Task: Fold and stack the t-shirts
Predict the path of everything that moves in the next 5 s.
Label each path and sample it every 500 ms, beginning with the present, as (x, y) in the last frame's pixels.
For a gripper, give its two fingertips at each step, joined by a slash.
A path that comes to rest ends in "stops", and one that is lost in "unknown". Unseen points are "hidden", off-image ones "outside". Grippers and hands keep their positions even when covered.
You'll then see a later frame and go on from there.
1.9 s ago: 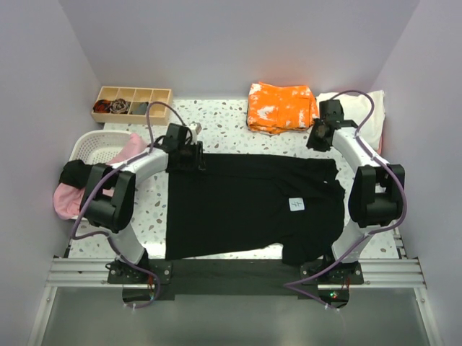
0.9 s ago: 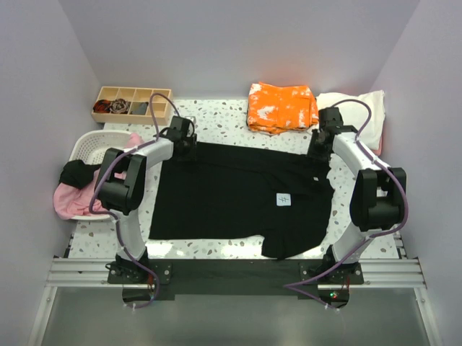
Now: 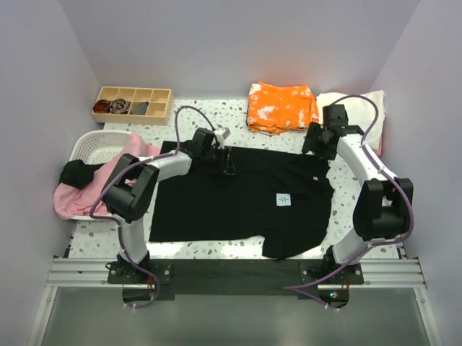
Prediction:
robot's left gripper: (227, 171)/(235, 172) (243, 171)/(257, 174) (258, 176)/(273, 180) (265, 180)/(278, 183) (273, 184)/(282, 185) (279, 184)/(279, 184) (274, 188)/(274, 188) (266, 195)/(266, 195) (266, 194)/(266, 194) (263, 187)/(266, 188) (243, 160)/(254, 163)
robot's right gripper: (304, 152)/(320, 156) (303, 151)/(319, 156) (302, 155)/(318, 160) (301, 155)/(317, 160) (300, 156)/(316, 161) (300, 157)/(316, 161) (300, 160)/(315, 164) (300, 168)/(315, 172) (300, 159)/(315, 163) (301, 146)/(317, 149) (285, 143)/(301, 146)

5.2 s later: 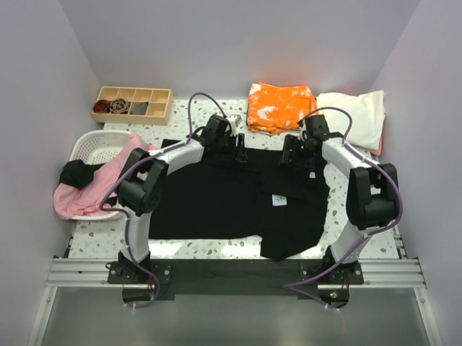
black t-shirt: (240, 196) (240, 193) (246, 183) stops
robot's left gripper: (235, 158)/(247, 160) (227, 156)/(238, 156) (228, 150)/(239, 150) (212, 143)/(227, 144) (185, 200)/(202, 197) (175, 217)/(193, 212) (167, 221)/(185, 214) (166, 224)/(182, 216) (162, 233)/(177, 222) (170, 231)/(175, 227) (174, 228)/(174, 228)
robot's right gripper: (279, 164)/(294, 168) (285, 159)/(301, 163) (285, 144)/(302, 148) (301, 139)/(321, 144) (288, 199)/(307, 207) (288, 222)/(307, 232) (303, 226)/(319, 239) (299, 225)/(315, 238) (299, 224)/(314, 236) (301, 225)/(314, 235) (307, 228)/(307, 228)

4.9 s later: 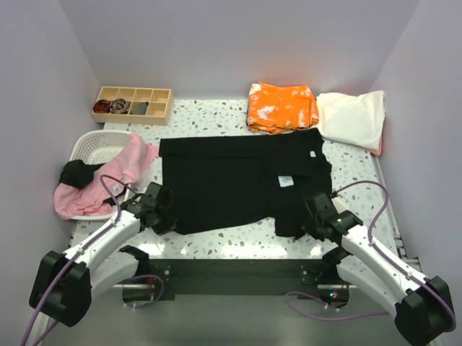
black t-shirt: (246, 182) (245, 178) (245, 171) (245, 167) stops
robot's left gripper: (174, 228)/(174, 228) (175, 210)/(175, 210) (172, 196)/(172, 196) (172, 188)/(172, 188) (161, 169)/(174, 162) (172, 156)/(185, 149) (182, 161)/(202, 155) (180, 160)/(204, 156) (178, 161)/(202, 158) (179, 165)/(203, 162) (177, 170)/(201, 169)
robot's right gripper: (306, 229)/(306, 229) (308, 205)/(308, 205) (314, 188)/(314, 188) (312, 169)/(312, 169) (309, 152)/(326, 159) (305, 159)/(325, 168) (298, 170)/(319, 178) (296, 170)/(319, 177) (297, 174)/(320, 181) (295, 179)/(318, 187) (295, 181)/(317, 188)

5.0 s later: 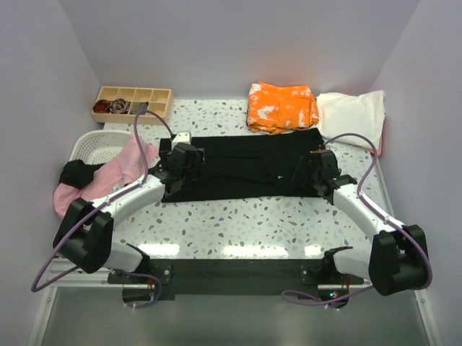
robot's left gripper: (177, 170)/(201, 169) (177, 170)/(201, 169) (179, 169)/(203, 169) (179, 170)/(203, 169) (179, 169)/(203, 168) (178, 168)/(202, 167) (179, 166)/(203, 166) (181, 165)/(205, 164) (180, 165)/(204, 165) (174, 163)/(198, 162) (190, 147)/(212, 147)
robot's right gripper: (295, 181)/(317, 188) (295, 181)/(317, 190) (291, 183)/(306, 189) (295, 183)/(298, 184) (293, 165)/(293, 165) (280, 145)/(296, 151) (289, 137)/(309, 143) (281, 156)/(299, 161) (291, 150)/(310, 155) (298, 146)/(317, 151) (280, 148)/(297, 153)

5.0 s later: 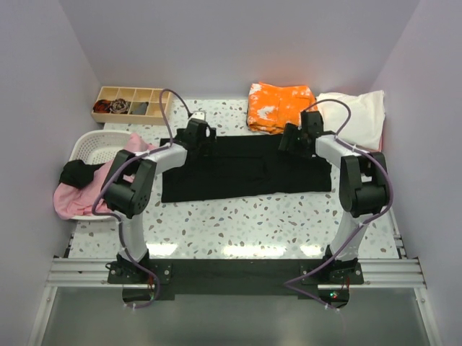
black t-shirt: (244, 166) (246, 169) (258, 185) (245, 208) (240, 217) (240, 217) (240, 217) (231, 208) (219, 196) stops
robot's left gripper: (190, 148)/(212, 148) (194, 154)/(215, 154) (219, 200)/(240, 206) (222, 250)/(240, 262) (239, 236)/(258, 251) (221, 163)/(244, 170) (243, 155)/(261, 162) (220, 141)/(238, 145) (195, 133)/(214, 133) (192, 119)/(211, 118) (211, 112)/(227, 116)
robot's right gripper: (279, 149)/(296, 154) (276, 154)/(293, 159) (274, 156)/(292, 158) (247, 160)/(264, 157) (228, 165)/(244, 158) (288, 129)/(311, 129) (283, 157)/(305, 157) (278, 163)/(298, 163) (273, 168)/(293, 168) (271, 170)/(290, 170) (270, 169)/(289, 169)

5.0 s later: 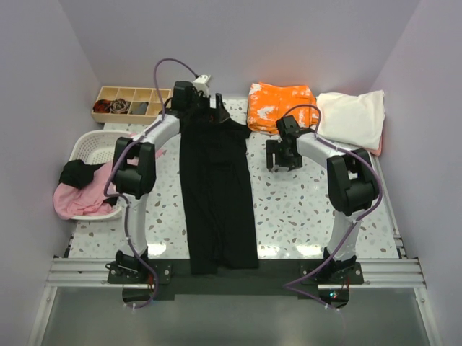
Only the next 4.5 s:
black t-shirt: (218, 195) (218, 195) (217, 188) (215, 183) (215, 182) stops
robot's left gripper: (213, 112)/(230, 116) (219, 130)/(235, 135) (213, 120)/(229, 123) (207, 120)/(224, 122) (220, 103)/(235, 106) (221, 112)/(236, 113) (219, 109)/(235, 109) (213, 134)/(234, 136) (196, 233)/(218, 230) (181, 258)/(204, 249)
robot's right gripper: (270, 169)/(289, 169) (270, 169)/(289, 169) (269, 166)/(288, 166) (268, 167)/(286, 167) (266, 168)/(284, 168) (265, 168)/(283, 168) (260, 171)/(278, 171) (262, 191)/(279, 191) (259, 218)/(276, 219) (258, 224)/(272, 225)

